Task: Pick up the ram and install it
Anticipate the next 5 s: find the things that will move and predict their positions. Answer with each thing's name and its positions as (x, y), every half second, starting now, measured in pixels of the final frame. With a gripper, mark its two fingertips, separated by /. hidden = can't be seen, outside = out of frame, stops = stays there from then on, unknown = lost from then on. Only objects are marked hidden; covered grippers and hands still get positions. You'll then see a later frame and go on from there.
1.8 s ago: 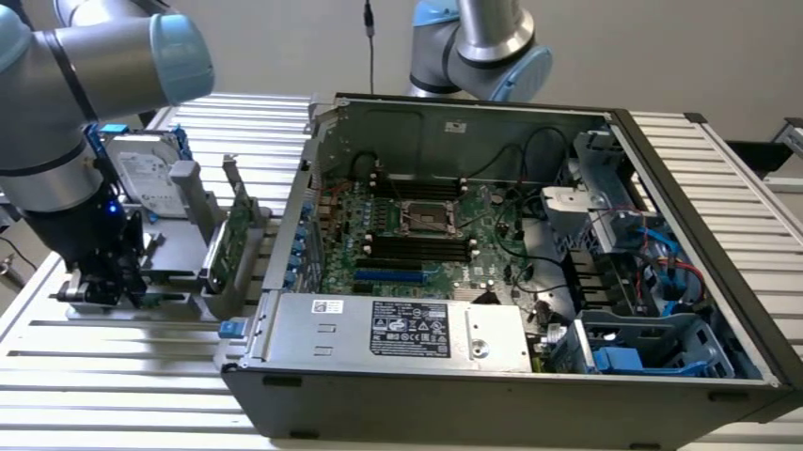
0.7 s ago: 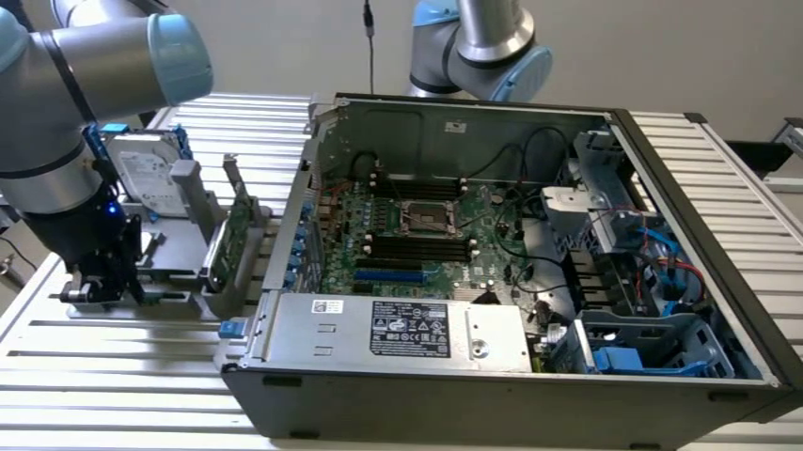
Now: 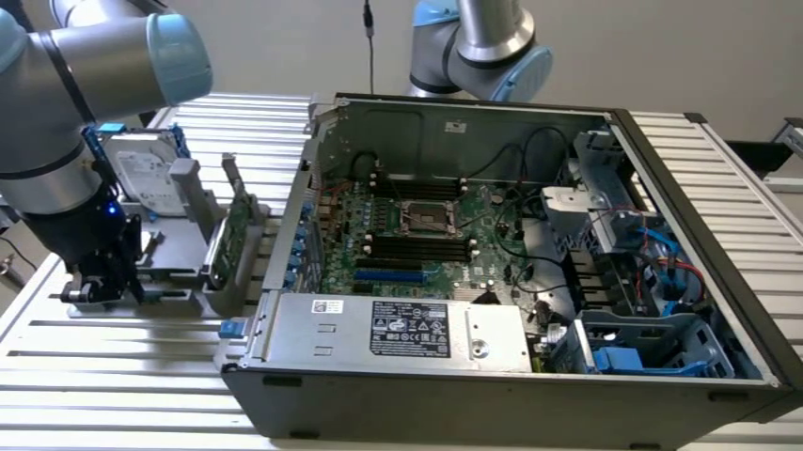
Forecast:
green RAM stick: (136, 298) (136, 297) (136, 295) (136, 294) (136, 293) (135, 292) (134, 291) (132, 290) (130, 286) (125, 280) (120, 272)
gripper: (134, 301)/(132, 304) (134, 300)/(133, 303) (135, 298)/(133, 301) (136, 297)/(134, 300) (136, 297)/(134, 300) (136, 296)/(135, 299) (136, 295)/(134, 297) (135, 293)/(134, 296) (134, 289)/(132, 292) (130, 283)/(129, 286) (126, 275)/(124, 278)

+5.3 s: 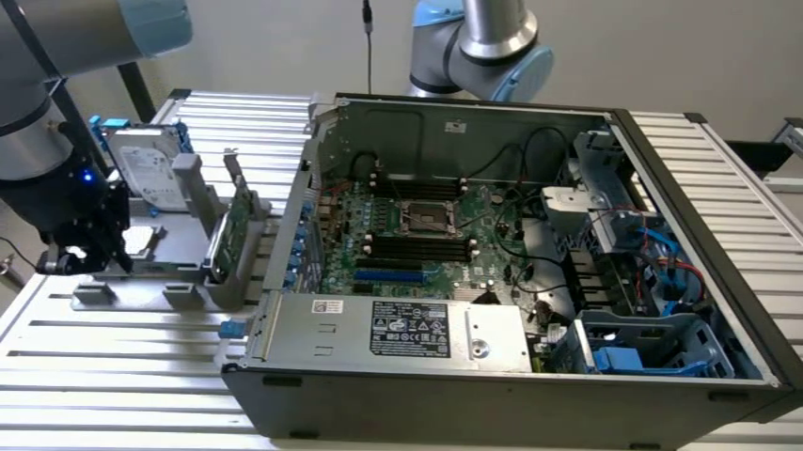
green RAM stick: (117, 267) (112, 257) (112, 246) (120, 232) (133, 218) (147, 204) (164, 192) (185, 184) (205, 176) (227, 169) (251, 168)
gripper: (123, 270)/(121, 273) (118, 260)/(116, 262) (118, 247)/(117, 250) (129, 233)/(128, 236) (143, 219)/(141, 221) (157, 203)/(155, 206) (171, 186)/(170, 189) (189, 172)/(187, 174) (212, 167)/(210, 170) (236, 166)/(235, 169) (261, 165)/(260, 168)

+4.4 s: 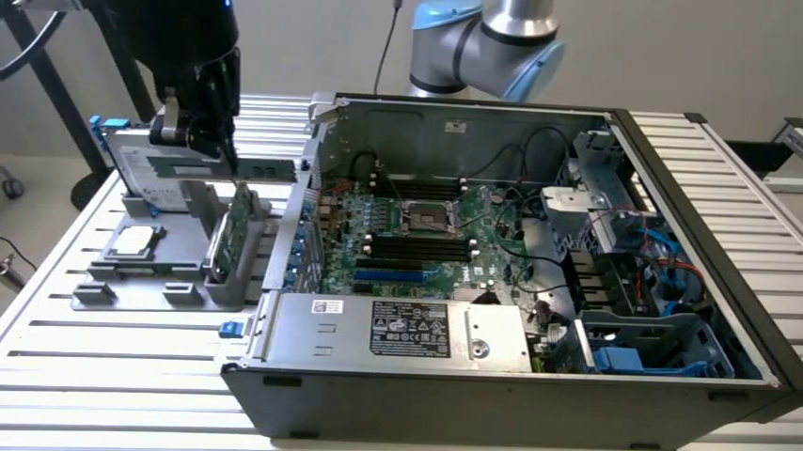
green RAM stick: (222, 169) (246, 168) (271, 167) (295, 166) (321, 166) (345, 166) (369, 169) (391, 173) (404, 175) (411, 169) (416, 162)
gripper: (231, 166)/(230, 169) (256, 165)/(255, 168) (280, 164)/(279, 167) (304, 164)/(303, 167) (328, 164)/(328, 166) (351, 165)/(351, 167) (375, 167)/(374, 170) (397, 172)/(397, 175) (410, 175)/(410, 177) (416, 170)/(416, 172) (420, 163)/(420, 165)

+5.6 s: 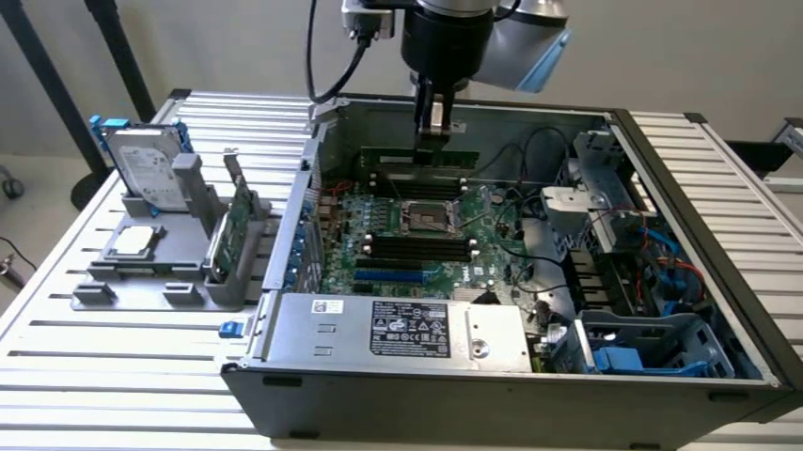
green RAM stick: (419, 158) (419, 162) (419, 167) (420, 173) (420, 179) (420, 183) (421, 188) (423, 193) (427, 198) (428, 204) (428, 212)
gripper: (423, 159)/(423, 161) (423, 164)/(423, 166) (422, 170)/(422, 172) (423, 176)/(423, 178) (423, 181)/(423, 184) (424, 186)/(424, 188) (424, 191)/(424, 193) (425, 196)/(425, 198) (430, 202)/(430, 204) (430, 208)/(430, 210) (430, 214)/(430, 217)

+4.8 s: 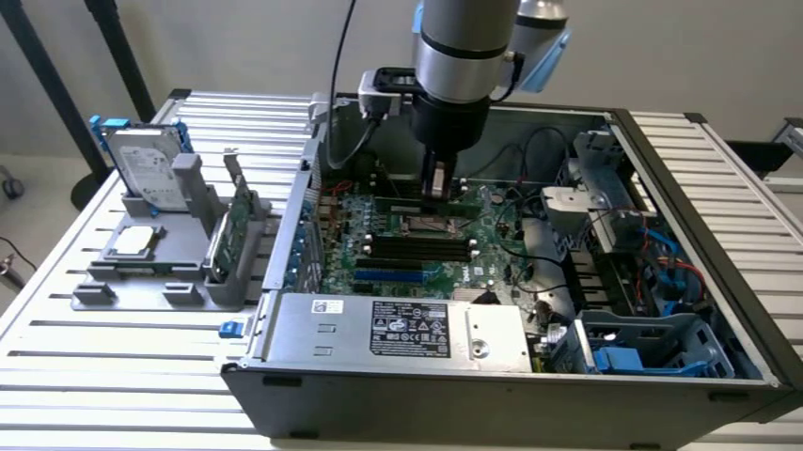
green RAM stick: (428, 209) (428, 216) (427, 224) (425, 230) (424, 235) stops
gripper: (430, 212)/(430, 214) (430, 219)/(429, 221) (429, 226)/(429, 229) (429, 233)/(428, 236) (428, 238)/(428, 240) stops

